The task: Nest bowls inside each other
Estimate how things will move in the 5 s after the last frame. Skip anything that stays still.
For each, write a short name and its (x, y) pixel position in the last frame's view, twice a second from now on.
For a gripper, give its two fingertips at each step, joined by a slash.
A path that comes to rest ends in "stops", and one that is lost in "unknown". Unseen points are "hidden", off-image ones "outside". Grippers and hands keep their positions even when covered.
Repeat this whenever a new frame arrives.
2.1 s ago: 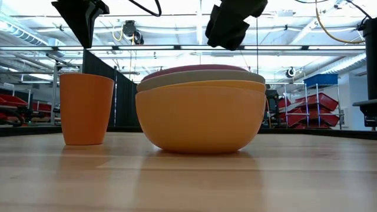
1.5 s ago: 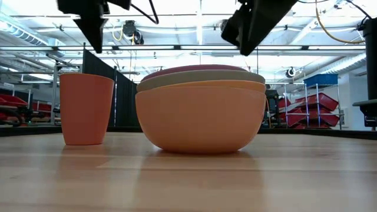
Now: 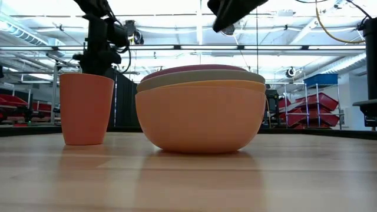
yellow cup: hidden hidden hidden hidden hidden hidden (84, 58) (75, 35) (84, 34) (93, 33) (91, 40)
robot's left gripper: (91, 84)/(98, 85) (96, 96)/(105, 95) (95, 101)/(103, 100) (95, 108)/(99, 108) (94, 109)/(94, 109) (89, 86)/(89, 86) (84, 43)/(84, 43) (67, 13)/(67, 13) outside (80, 11)/(80, 11) (77, 12)/(77, 12)
robot's right gripper: (224, 28)/(218, 33) (216, 21)/(210, 26) (217, 21)/(211, 26) (223, 25)/(218, 30) (223, 25)/(217, 30) (219, 30)/(214, 35) (216, 45)/(213, 48) (207, 39)/(205, 43) (210, 55)/(208, 58) (217, 54)/(214, 57) (221, 53)/(218, 56)

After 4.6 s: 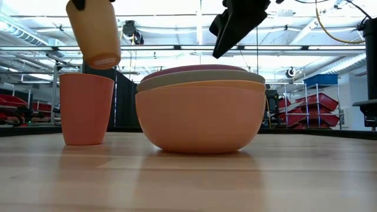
yellow cup: (95, 32) (91, 42) (86, 51) (85, 87) (80, 87) (80, 87) (88, 87) (95, 87) (103, 87) (109, 87) (111, 87)
orange cup: (86, 108) (84, 108) (82, 108) (82, 107) (80, 108) (80, 108) (87, 108) (94, 108) (102, 108) (108, 108) (111, 108)
robot's left gripper: (81, 11)/(81, 11) (75, 14)/(75, 14) (73, 23)/(73, 23) (80, 28)/(75, 24) (64, 31)/(59, 27) (48, 60)/(43, 58) (56, 84)/(51, 83) (64, 91)/(59, 90) (75, 91)/(70, 89) (83, 89)/(78, 88) (62, 69)/(57, 68)
robot's right gripper: (219, 54)/(216, 57) (221, 53)/(217, 56) (221, 52)/(217, 56) (221, 52)/(217, 56) (222, 53)/(218, 57) (229, 53)/(224, 57) (231, 52)/(226, 56) (231, 52)/(226, 56) (231, 52)/(226, 56) (239, 57)/(234, 61) (256, 12)/(253, 16)

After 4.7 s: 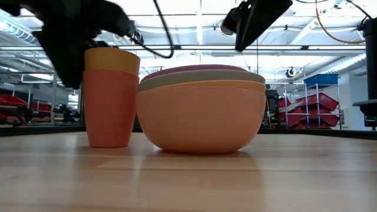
robot's left gripper: (77, 90)/(71, 89) (79, 39)/(79, 38) outside outside outside (144, 16)/(144, 16) (140, 33)/(140, 33) (124, 48)/(124, 48) (105, 52)/(105, 52) (99, 62)/(99, 62) (94, 58)/(94, 58)
robot's right gripper: (243, 49)/(238, 53) outside outside outside outside (343, 14)/(343, 14) (343, 27)/(343, 27) (335, 43)/(335, 43) (338, 39)/(338, 39) (322, 45)/(322, 45) (322, 45)/(322, 45)

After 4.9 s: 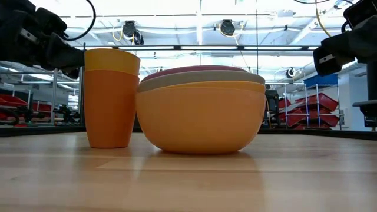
robot's right gripper: (322, 45)/(322, 45) (322, 45)/(322, 45) (314, 48)/(314, 48) (302, 55)/(302, 55) stops

